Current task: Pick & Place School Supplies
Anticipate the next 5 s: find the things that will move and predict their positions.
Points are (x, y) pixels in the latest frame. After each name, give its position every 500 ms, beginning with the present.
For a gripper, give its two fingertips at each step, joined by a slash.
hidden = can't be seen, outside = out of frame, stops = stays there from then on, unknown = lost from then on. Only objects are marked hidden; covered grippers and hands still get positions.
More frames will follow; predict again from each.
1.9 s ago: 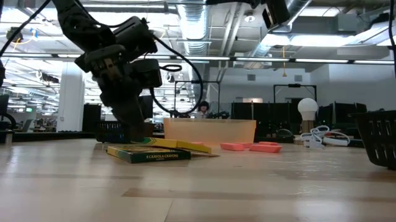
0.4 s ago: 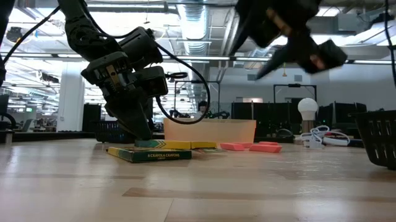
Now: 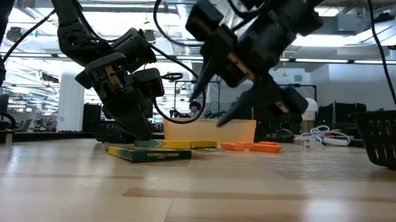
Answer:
yellow and green crayon box: (176, 145) (176, 145) (176, 145) (176, 145) (176, 145) (176, 141) (175, 138) (172, 132) (179, 120) (206, 109) (224, 106)
robot's left gripper: (141, 149)/(141, 149) (143, 148)/(143, 148) (144, 147)/(144, 147) (145, 146)/(145, 146) (145, 146)/(145, 146) (145, 146)/(145, 146) (148, 145)/(148, 145) (149, 143)/(149, 143) (179, 74)/(178, 70) (171, 18)/(170, 11) (171, 25)/(171, 18)
robot's right gripper: (194, 100)/(218, 122) (218, 136)/(242, 153) (209, 138)/(228, 155) (201, 132)/(217, 149) (214, 139)/(231, 158) (205, 133)/(218, 149) (196, 122)/(208, 139) (183, 131)/(183, 132) (184, 89)/(184, 89) (215, 75)/(215, 75) (234, 96)/(235, 97)

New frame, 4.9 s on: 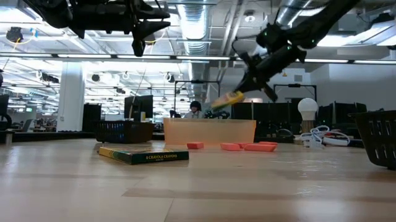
yellow and green crayon box: (227, 101) (215, 121) hidden hidden hidden hidden hidden hidden hidden hidden hidden
yellow and green crayon box: (143, 154) (143, 154) (143, 154) (143, 154) (143, 154) (143, 154) (147, 155) (139, 156) (139, 158) (150, 160) (150, 160)
robot's left gripper: (171, 23)/(170, 17) (171, 29)/(172, 23) (163, 62)/(165, 56) (129, 112)/(129, 105) (116, 132)/(115, 131) (112, 124)/(112, 124) (117, 145)/(117, 145) (110, 151)/(110, 151) (93, 163)/(93, 163) (89, 182)/(89, 182) (158, 138)/(158, 138)
robot's right gripper: (234, 92)/(234, 92) (220, 82)/(226, 93) (215, 19)/(216, 33) outside/(219, 14) (209, 2)/(211, 17) (209, 0)/(210, 15) outside/(210, 14) (209, 2)/(211, 17) (210, 3)/(211, 18) (211, 10)/(213, 24) (209, 4)/(211, 18)

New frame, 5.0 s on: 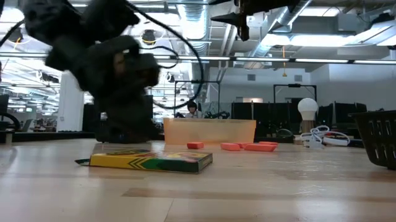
yellow and green crayon box: (150, 160) (150, 160) (151, 160) (159, 162) (170, 159) (171, 159) (177, 159) stops
robot's left gripper: (158, 138)/(158, 138) (151, 129)/(151, 129) (145, 148)/(145, 148) (146, 167)/(146, 167) (158, 167)/(158, 167) (160, 168)/(160, 168) (225, 161)/(225, 161) (212, 50)/(212, 50) (137, 26)/(137, 26) (130, 31)/(130, 31) (129, 36)/(129, 36)
robot's right gripper: (209, 4)/(211, 18) (210, 5)/(211, 18) (210, 6)/(212, 19) (210, 6)/(212, 19) (210, 4)/(212, 18) (210, 3)/(212, 17) outside/(212, 14) (219, 19)/(220, 30) (236, 28)/(236, 28) (210, 109)/(210, 109) (193, 130)/(193, 130)

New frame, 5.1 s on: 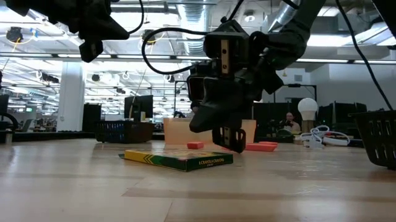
yellow and green crayon box: (178, 159) (173, 160) (168, 160) (163, 161) (164, 161) (167, 151) (185, 135) (190, 153) stops
robot's left gripper: (129, 37)/(129, 37) (128, 38)/(128, 38) (128, 38)/(128, 38) (128, 37)/(128, 37) (127, 37)/(127, 37) (124, 39)/(124, 39) (122, 41)/(122, 41) (122, 41)/(122, 41) (108, 71)/(109, 70) (129, 113)/(134, 99) (137, 147)/(146, 132)
robot's right gripper: (194, 132)/(194, 132) (199, 144)/(199, 144) (199, 149)/(199, 149) (179, 153)/(179, 153) (191, 170)/(191, 170) (190, 175)/(190, 175) (195, 176)/(195, 176) (192, 171)/(192, 171) (187, 110)/(187, 110) (203, 1)/(204, 15) outside

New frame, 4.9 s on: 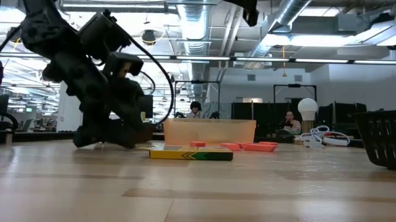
yellow and green crayon box: (190, 153) (200, 154) (205, 154) (206, 154) (208, 154) (212, 155) (213, 155) (213, 155) (209, 155) (206, 155) (212, 155)
robot's left gripper: (134, 146)/(143, 131) (154, 152)/(164, 135) (142, 150)/(151, 135) (134, 160)/(143, 146) (151, 160)/(161, 145) (179, 160)/(190, 143) (179, 139)/(186, 128) (175, 148)/(174, 133) (173, 149)/(171, 134) (184, 136)/(184, 123) (173, 156)/(172, 143)

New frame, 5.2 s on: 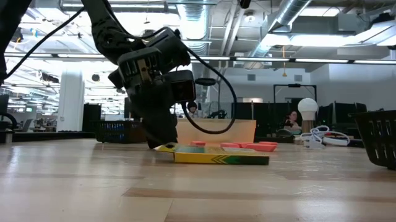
yellow and green crayon box: (215, 155) (220, 142) (236, 84) (219, 88) (206, 110) (208, 122) (211, 126) stops
robot's left gripper: (167, 154)/(165, 146) (183, 120)/(183, 119) (212, 68)/(212, 68) (206, 72)/(206, 72) (200, 100)/(200, 100) (204, 48)/(206, 41) (197, 12)/(198, 4) (208, 94)/(208, 93) (206, 95)/(206, 95) (205, 97)/(205, 97) (202, 106)/(202, 106)

